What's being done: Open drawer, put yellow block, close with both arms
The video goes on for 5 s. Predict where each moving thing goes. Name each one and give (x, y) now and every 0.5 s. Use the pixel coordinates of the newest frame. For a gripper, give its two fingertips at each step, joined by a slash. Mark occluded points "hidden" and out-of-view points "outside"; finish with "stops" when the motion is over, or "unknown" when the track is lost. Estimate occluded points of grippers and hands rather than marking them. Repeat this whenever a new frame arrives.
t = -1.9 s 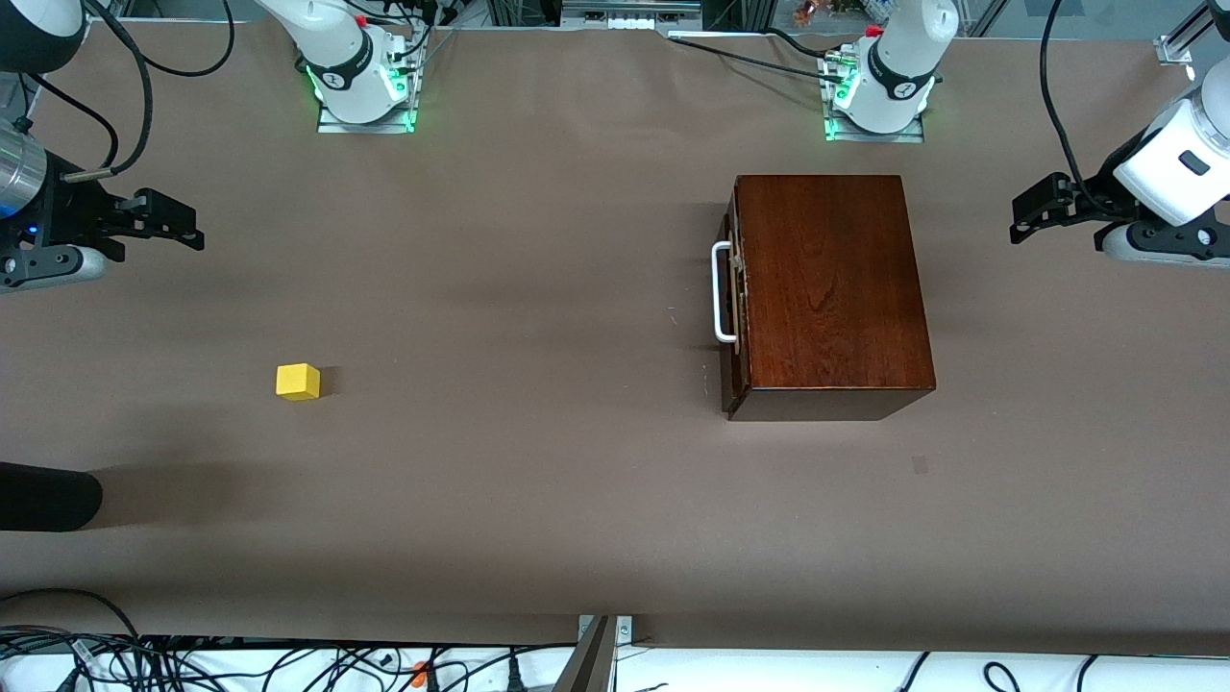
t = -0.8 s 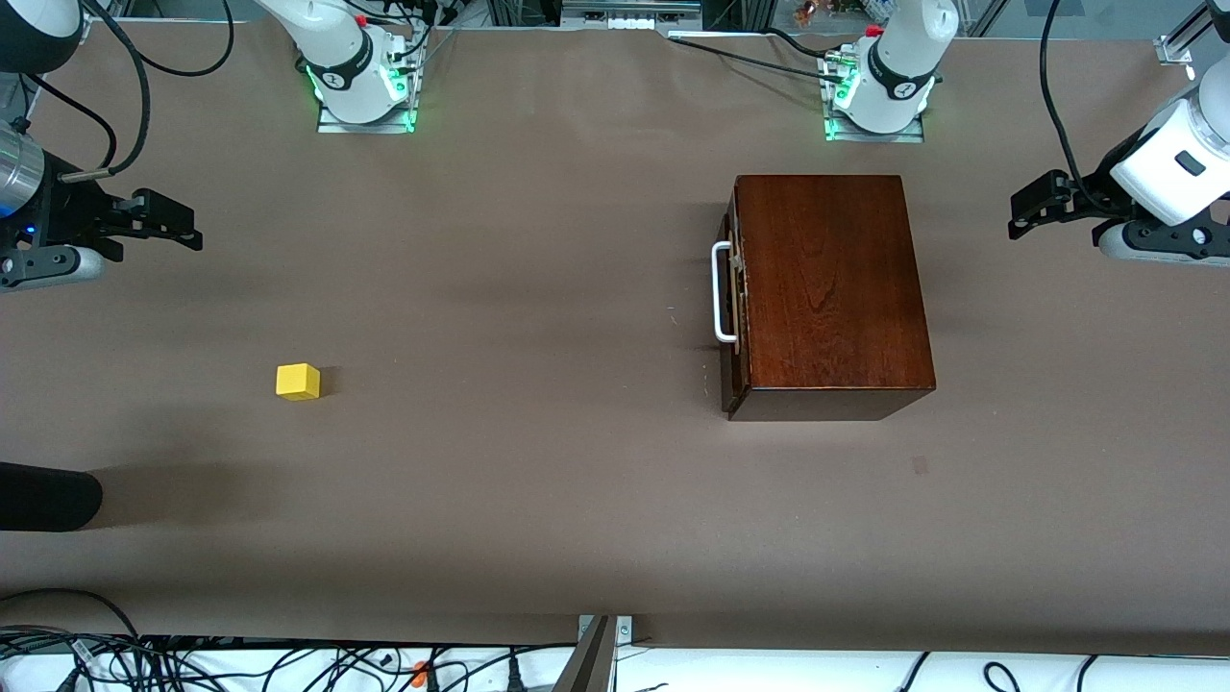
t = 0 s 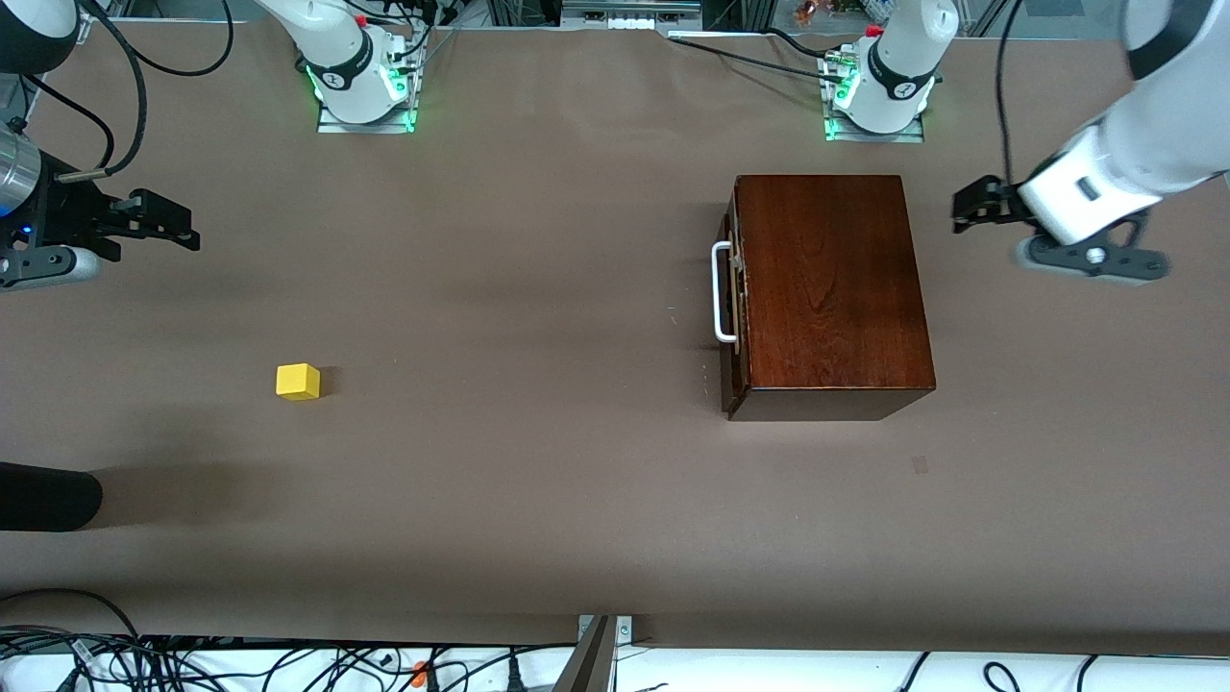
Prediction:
wooden drawer with white handle: (796, 294) (796, 294) (796, 294) (796, 294) (796, 294) (795, 294) (795, 294) (794, 294) (782, 294) (764, 294) (747, 294)
robot's left gripper: (959, 225)/(1034, 236) (830, 242)/(899, 254) (715, 264)/(778, 273) (679, 264)/(737, 271) (674, 269)/(729, 274) (671, 274)/(724, 279) (671, 276)/(723, 280) (668, 280)/(719, 281) (654, 281)/(705, 283) (631, 282)/(683, 284) (620, 281)/(672, 284)

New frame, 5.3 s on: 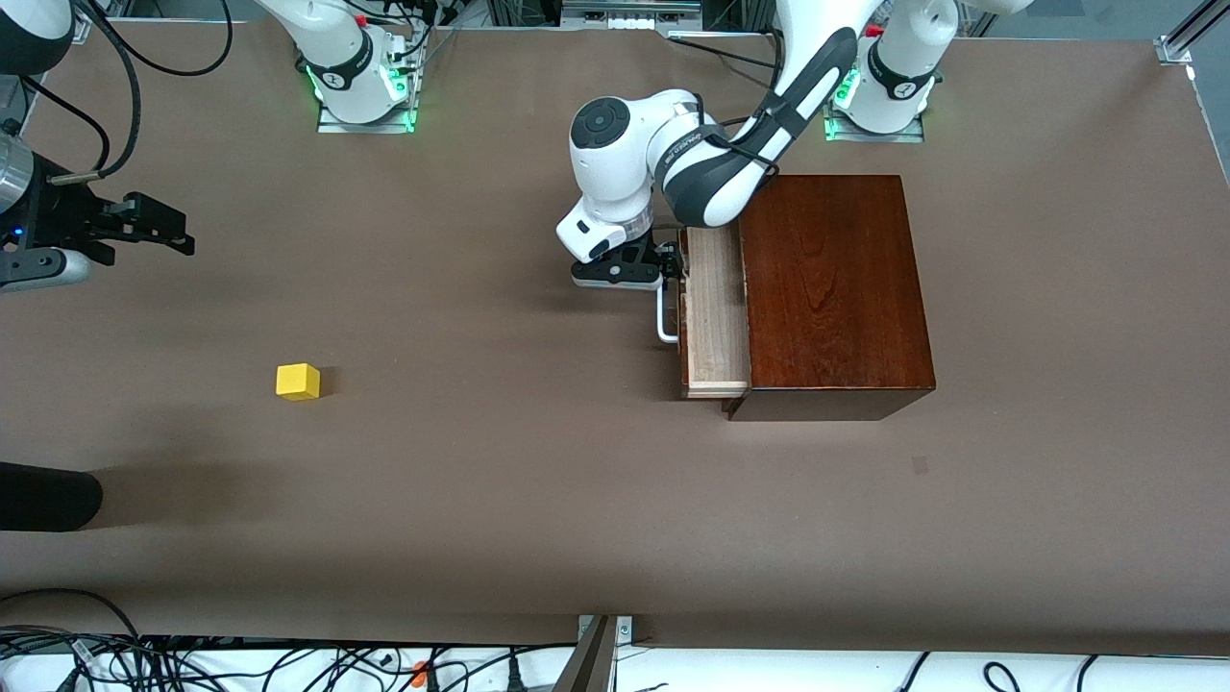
yellow block: (298, 383) (298, 383) (298, 383) (298, 383) (298, 383) (298, 383) (305, 382) (353, 382) (400, 381) (552, 340) (650, 288)
robot's left gripper: (610, 281)/(662, 284) (607, 283)/(660, 286) (604, 279)/(659, 281) (651, 249)/(715, 253) (774, 241)/(846, 255) (886, 250)/(961, 268) (964, 248)/(1042, 264) (986, 238)/(1064, 251) (991, 237)/(1070, 249) stops
robot's right gripper: (115, 257)/(188, 248) (112, 270)/(186, 262) (115, 299)/(187, 292) (177, 362)/(240, 357) (242, 405)/(296, 400) (264, 398)/(315, 394) (275, 387)/(307, 383) (278, 391)/(307, 384) (373, 392)/(401, 368) (551, 351)/(568, 319) (646, 301)/(654, 269)

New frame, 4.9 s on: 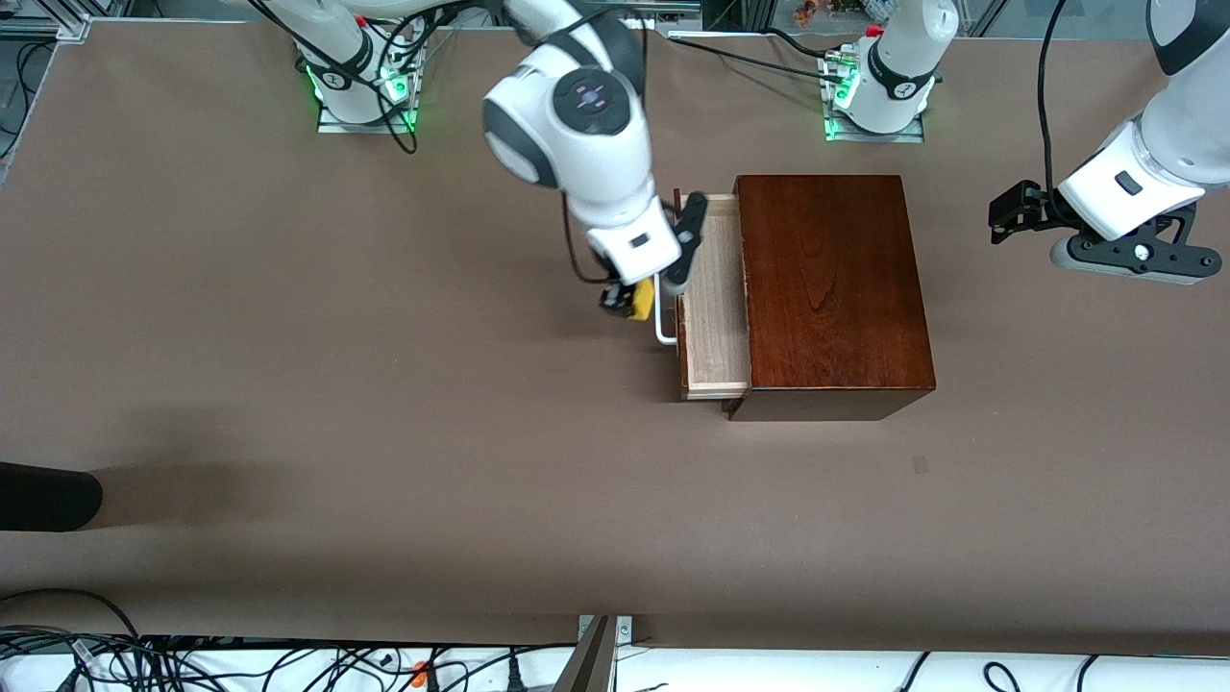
yellow block: (638, 298) (682, 262) (701, 252) (702, 260) stops
robot's left gripper: (997, 236)/(1075, 247) (997, 234)/(1075, 245) (996, 234)/(1074, 245) (996, 234)/(1074, 245) (995, 234)/(1073, 245) (994, 233)/(1071, 244) (992, 232)/(1070, 243) (924, 210)/(998, 232) (773, 171)/(819, 220) (633, 199)/(647, 255) (632, 245)/(630, 298)
robot's right gripper: (625, 314)/(636, 283) (690, 269)/(693, 239) (712, 258)/(713, 229) (710, 271)/(711, 243) (708, 278)/(708, 251) (705, 291)/(705, 250) (670, 285)/(683, 231) (442, 331)/(492, 271) (226, 315)/(300, 267) (152, 242)/(232, 221) (117, 247)/(198, 235)

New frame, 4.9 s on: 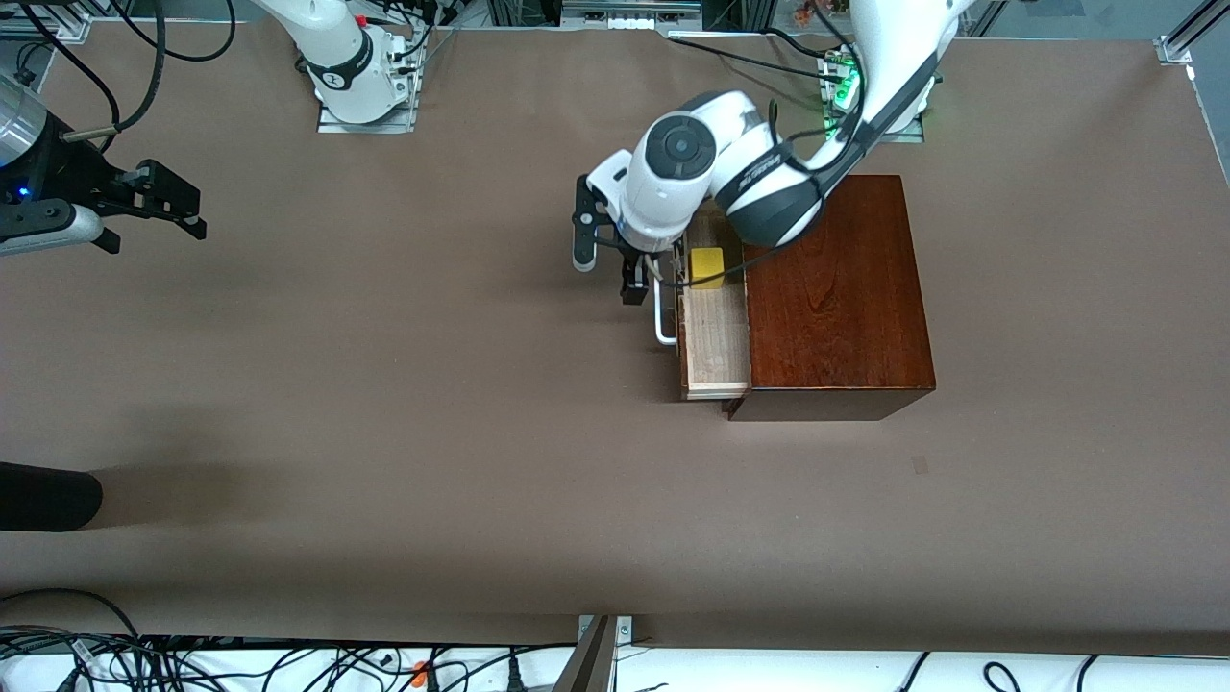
wooden drawer with white handle: (736, 294) (736, 294) (752, 294) (768, 294) (784, 294) (796, 294) stops
robot's left gripper: (628, 240)/(627, 293) (646, 262)/(642, 312) (663, 262)/(660, 313) (689, 270)/(689, 323) (699, 275)/(700, 328) (706, 276)/(707, 329) (706, 270)/(712, 324) (743, 205)/(782, 257) (862, 225)/(929, 267) (988, 242)/(1071, 262) (1014, 249)/(1097, 256)
robot's right gripper: (120, 246)/(199, 233) (108, 249)/(190, 239) (136, 268)/(213, 258) stops

